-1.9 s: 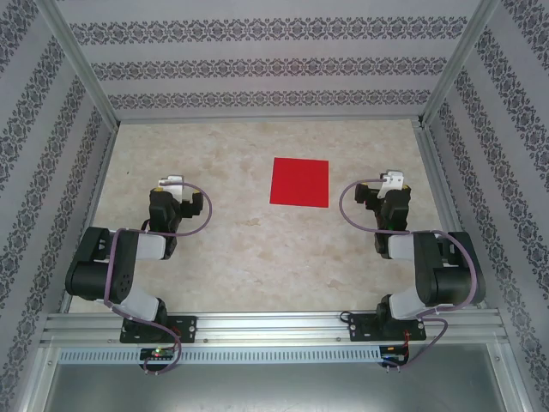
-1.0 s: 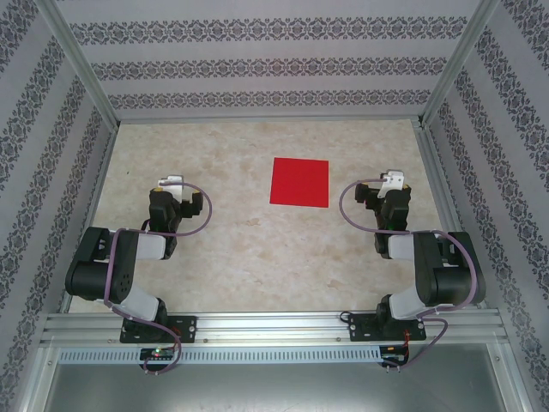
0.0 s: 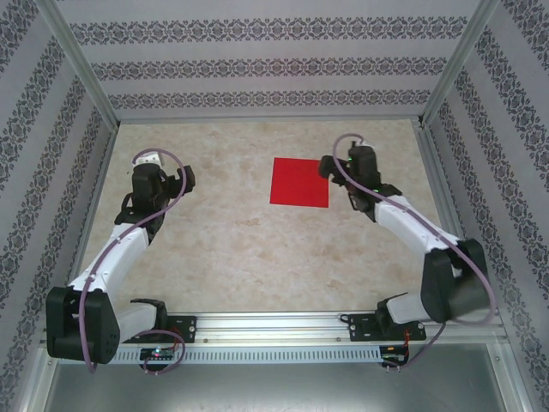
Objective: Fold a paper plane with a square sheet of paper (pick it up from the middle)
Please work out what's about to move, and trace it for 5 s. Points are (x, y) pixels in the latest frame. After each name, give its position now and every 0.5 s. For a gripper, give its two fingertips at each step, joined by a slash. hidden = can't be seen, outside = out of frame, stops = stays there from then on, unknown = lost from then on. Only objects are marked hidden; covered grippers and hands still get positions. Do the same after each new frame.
red paper sheet: (299, 182) (300, 183) (300, 183) (300, 201) (298, 223) (298, 223) (298, 223) (298, 222) (295, 222) (280, 217) (278, 220)
robot's left gripper: (156, 180)/(185, 171) (164, 184)/(193, 176) (168, 187)/(196, 180) (171, 188)/(198, 181) (174, 191)/(200, 182) (175, 192)/(201, 182) (177, 193)/(203, 184) (177, 194)/(203, 184) (180, 198)/(204, 187) (205, 208)/(222, 200) (232, 212)/(245, 206)
robot's right gripper: (326, 162)/(353, 171) (280, 167)/(306, 175) (277, 178)/(303, 185) (277, 210)/(304, 213) (282, 217)/(311, 220) (283, 219)/(312, 220) (282, 221)/(311, 221) (283, 221)/(310, 221) (292, 219)/(306, 220) (271, 215)/(278, 217) (276, 215)/(282, 218)

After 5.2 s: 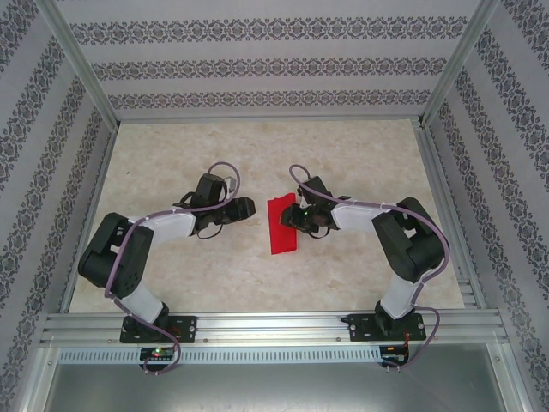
robot's left gripper: (241, 213)/(254, 209) (248, 211)/(261, 207) (252, 211)/(265, 208) (256, 212)/(267, 208) (257, 212)/(268, 209) (258, 214)/(268, 211) (262, 214)/(269, 211) (263, 214)/(269, 211) (263, 213)/(269, 211) (265, 212)/(270, 210) (275, 215)/(277, 215)
robot's right gripper: (282, 222)/(291, 225) (285, 218)/(300, 223) stops

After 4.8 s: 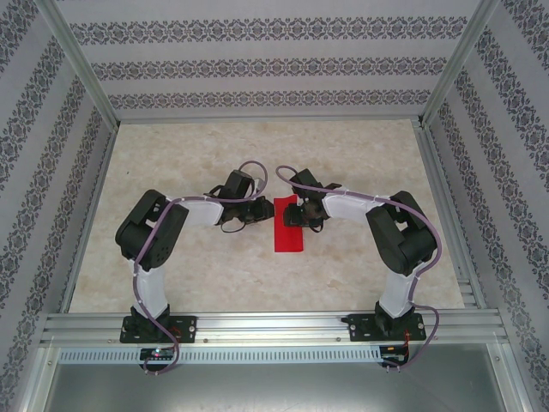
robot's right gripper: (289, 224)/(302, 225) (289, 224)/(302, 225) (289, 224)/(302, 225) (300, 213)/(314, 216) (289, 215)/(291, 216) (290, 218)/(291, 218) (294, 219)/(295, 219) (305, 219)/(306, 219) (288, 213)/(289, 213) (301, 210)/(302, 210) (291, 200)/(292, 201)

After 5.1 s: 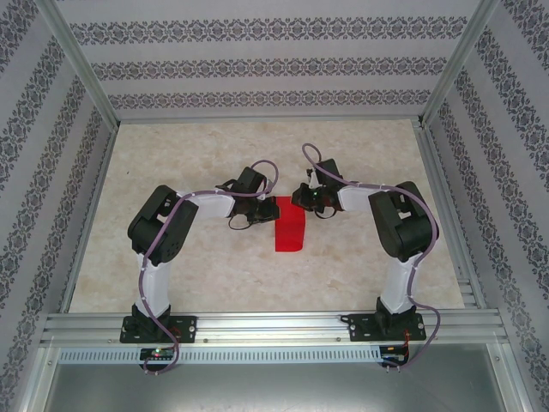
robot's left gripper: (276, 218)/(277, 218) (277, 218)/(277, 218) (277, 218)/(277, 218) (277, 218)/(277, 218) (277, 218)/(277, 218) (277, 218)/(277, 218) (277, 218)/(277, 218) (277, 218)/(278, 218) (278, 217)/(278, 217) (272, 213)/(277, 212) (260, 222)/(264, 220)
robot's right gripper: (292, 201)/(293, 202) (309, 193)/(310, 194) (292, 213)/(293, 214) (295, 226)/(296, 227) (287, 230)/(288, 230) (291, 240)/(292, 241) (297, 241)/(298, 242) (291, 232)/(292, 232) (301, 249)/(302, 249) (281, 245)/(283, 246) (288, 214)/(289, 214)

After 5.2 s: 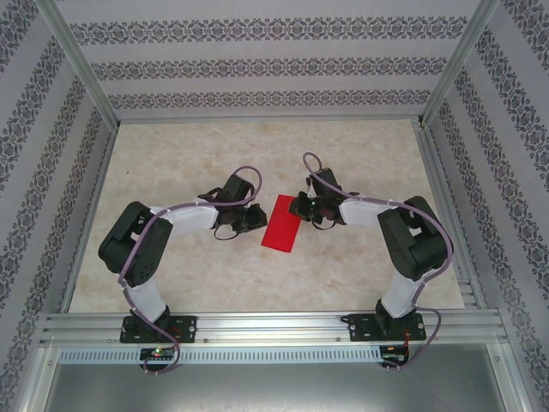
red paper sheet: (282, 223) (288, 226) (292, 227) stops
robot's left gripper: (261, 225)/(265, 224) (280, 238)/(283, 237) (300, 242)/(301, 242) (297, 247)/(297, 246) (297, 246)/(297, 245) (297, 246)/(297, 246) (297, 246)/(297, 246) (297, 246)/(297, 246) (297, 245)/(297, 245) (296, 245)/(297, 245) (300, 240)/(302, 240)
robot's right gripper: (289, 211)/(290, 212) (300, 220)/(301, 220) (305, 221)/(306, 221) (304, 230)/(304, 230) (308, 226)/(308, 227) (316, 215)/(316, 215) (326, 200)/(326, 200) (309, 219)/(309, 219) (326, 200)/(326, 200) (309, 220)/(309, 220) (308, 220)/(309, 220)

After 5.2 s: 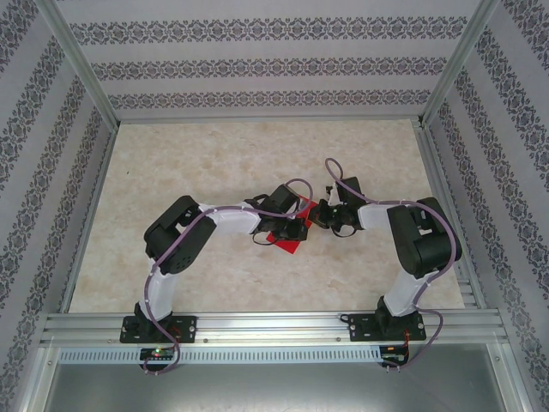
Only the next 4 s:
red paper sheet: (295, 224) (293, 223) (292, 222) (289, 221) (287, 219) (280, 216) (280, 216) (276, 220) (274, 221)
robot's left gripper: (303, 237)/(305, 237) (305, 235)/(306, 235) (297, 243)/(297, 243) (293, 249)/(293, 249) (276, 243)/(278, 243) (246, 221)/(258, 219) (246, 227)/(260, 223) (246, 236)/(260, 232) (249, 240)/(264, 235)
robot's right gripper: (308, 219)/(308, 219) (307, 218)/(307, 218) (307, 217)/(307, 217) (307, 217)/(307, 218) (300, 214)/(300, 215) (288, 201)/(293, 202) (284, 198)/(294, 200) (277, 203)/(285, 204) (278, 202)/(285, 204)

